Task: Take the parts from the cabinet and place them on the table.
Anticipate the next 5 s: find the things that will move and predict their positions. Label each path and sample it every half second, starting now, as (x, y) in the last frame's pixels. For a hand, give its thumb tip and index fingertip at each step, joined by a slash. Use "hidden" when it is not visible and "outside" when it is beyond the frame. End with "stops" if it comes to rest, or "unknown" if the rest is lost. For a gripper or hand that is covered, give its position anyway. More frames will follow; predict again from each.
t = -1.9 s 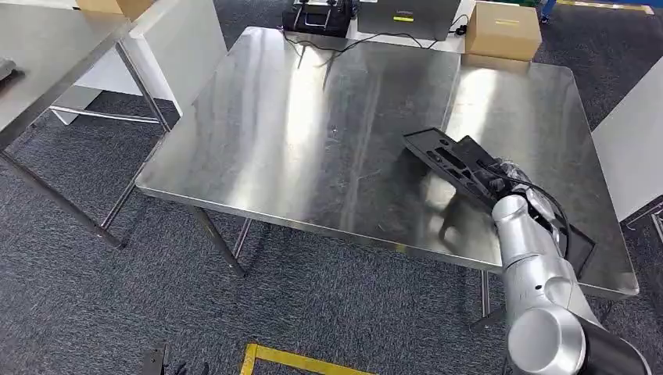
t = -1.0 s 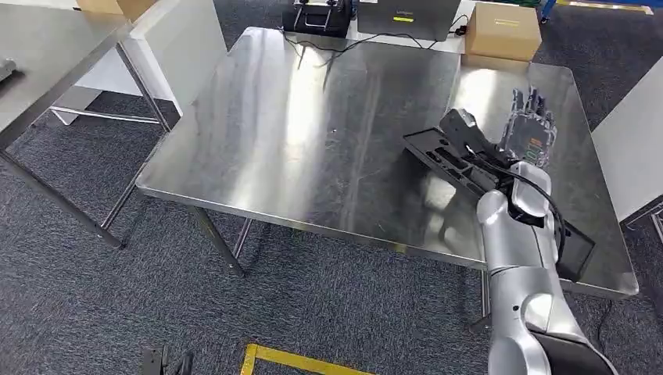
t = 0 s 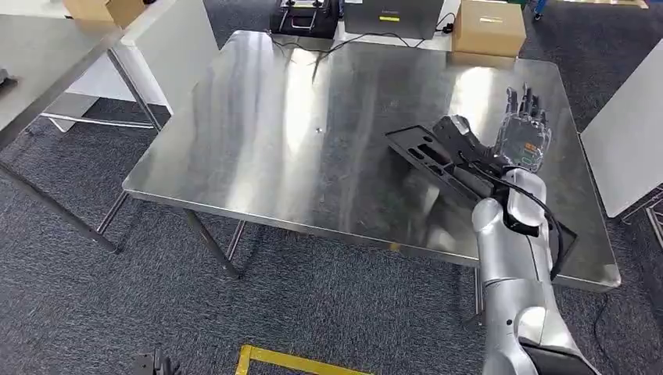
long black plastic panel: (479, 197) (494, 192) (484, 180) (502, 166) (496, 150) (498, 128) (500, 108) (495, 94) (490, 74) (477, 59) (483, 50)
right robot hand: (456, 117)/(511, 89) (459, 119)/(515, 93) (462, 115)/(517, 88) (454, 111)/(510, 84) (452, 104)/(507, 75) (448, 108)/(503, 81) (466, 126)/(522, 98) (517, 185)/(572, 160) (552, 310)/(585, 289) outside outside

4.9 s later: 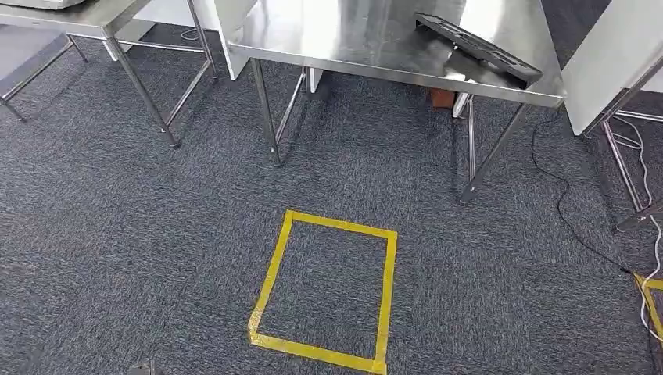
long black plastic panel: (478, 49) (505, 55) (543, 65) (605, 84) (650, 99) hidden hidden hidden hidden hidden hidden

